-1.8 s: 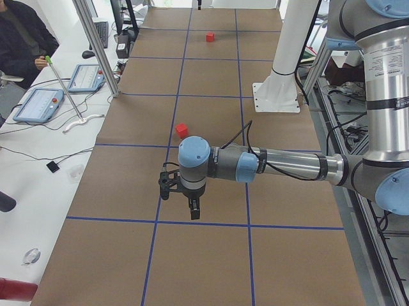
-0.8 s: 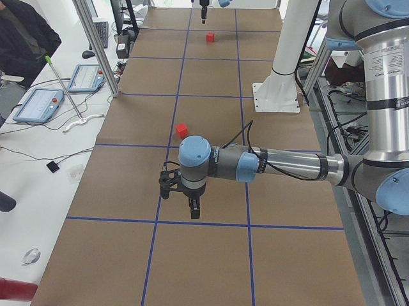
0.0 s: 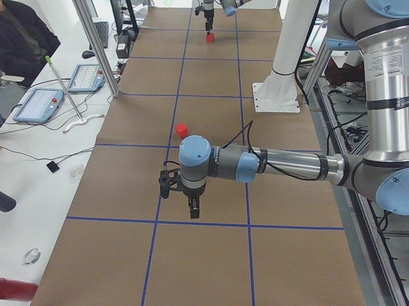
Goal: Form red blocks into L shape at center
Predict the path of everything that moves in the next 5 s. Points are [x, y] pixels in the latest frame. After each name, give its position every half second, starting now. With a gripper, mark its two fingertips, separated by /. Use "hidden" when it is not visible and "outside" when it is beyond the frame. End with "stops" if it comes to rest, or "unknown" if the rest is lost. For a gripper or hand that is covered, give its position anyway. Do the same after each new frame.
red cube: [210, 38] [207, 38] [204, 39] [200, 47] [193, 64] [188, 79] [191, 87] [194, 93] stops
robot's left gripper: [194, 215]/[192, 192] [193, 215]/[192, 192] [193, 215]/[192, 192] [193, 213]/[192, 190] [193, 201]/[193, 179] [193, 199]/[194, 177] [193, 199]/[194, 178] [193, 199]/[194, 178] [193, 199]/[194, 178] [192, 197]/[192, 176] [184, 163]/[181, 145]
robot's right gripper: [210, 36]/[212, 30] [211, 40]/[214, 34] [211, 41]/[212, 37] [200, 48]/[200, 44] [196, 68]/[197, 65] [190, 83]/[191, 79] [194, 93]/[195, 88] [196, 97]/[198, 92] [197, 98]/[198, 93] [196, 97]/[197, 89] [188, 79]/[191, 72]

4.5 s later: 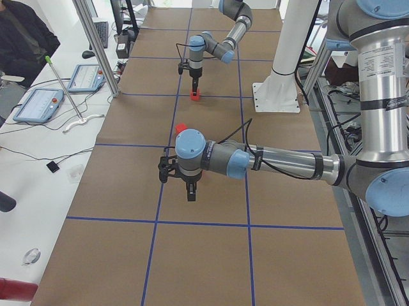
red cube: [181, 131] hidden hidden [181, 131] [181, 131] [181, 131] [181, 128] [179, 119] [179, 109] [178, 99] [182, 95]
robot's left gripper: [191, 196]/[191, 174] [183, 160]/[181, 142] [180, 138]/[177, 123] [184, 132]/[179, 119] [184, 129]/[178, 118] [184, 135]/[178, 124] [185, 136]/[180, 127] [183, 127]/[180, 121] [177, 108]/[175, 101] [176, 102]/[178, 96] [182, 96]/[184, 91]
robot's right gripper: [195, 96]/[196, 88] [188, 77]/[190, 71] [187, 61]/[190, 55] [188, 59]/[190, 53] [188, 59]/[190, 53] [188, 59]/[190, 53] [188, 59]/[190, 53] [187, 58]/[190, 53] [187, 51]/[190, 45] stops

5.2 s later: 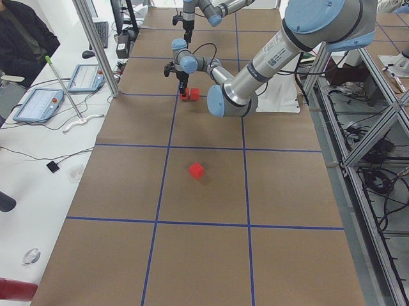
robot's left gripper: [184, 96]/[186, 91] [187, 97]/[188, 92] [187, 97]/[189, 92] [187, 97]/[189, 92] [188, 97]/[189, 92] [189, 97]/[190, 92] [189, 98]/[191, 90] [184, 90]/[186, 81] [186, 104]/[188, 93] [190, 148]/[193, 134] [201, 161]/[193, 148]

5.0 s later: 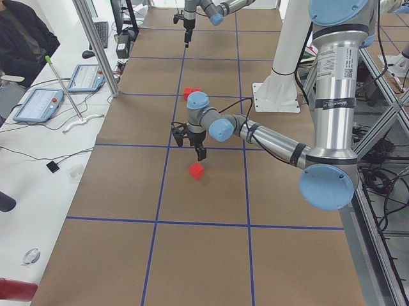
red cube: [196, 170] [196, 170] [196, 170] [196, 170] [196, 169] [193, 160] [188, 140] [183, 121] [181, 107] [184, 102] [185, 101]
robot's left gripper: [200, 161]/[193, 147] [204, 171]/[195, 157] [200, 171]/[189, 158] [200, 175]/[189, 162] [201, 176]/[191, 165] [197, 167]/[191, 161] [189, 143]/[181, 139] [184, 117]/[176, 115] [186, 106]/[178, 105] [189, 102]/[181, 102] [190, 100]/[182, 100]

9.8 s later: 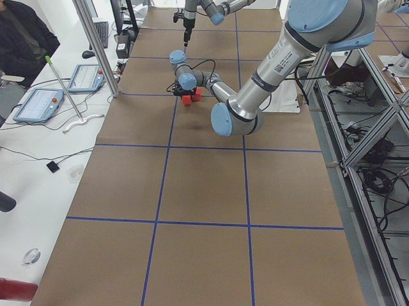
robot's left gripper: [191, 99]/[183, 99] [195, 97]/[181, 98] [194, 94]/[179, 94] [195, 100]/[180, 96] [199, 134]/[188, 122] [188, 176]/[184, 157] [179, 219]/[183, 196] [177, 219]/[180, 195] [170, 213]/[171, 191] stops
robot's right gripper: [187, 47]/[189, 41] [187, 47]/[189, 41] [187, 47]/[189, 41] [186, 47]/[189, 41] [184, 39]/[186, 33] [187, 21]/[188, 16] [194, 11]/[194, 5] [195, 9]/[195, 5] [195, 8]/[195, 4] stops

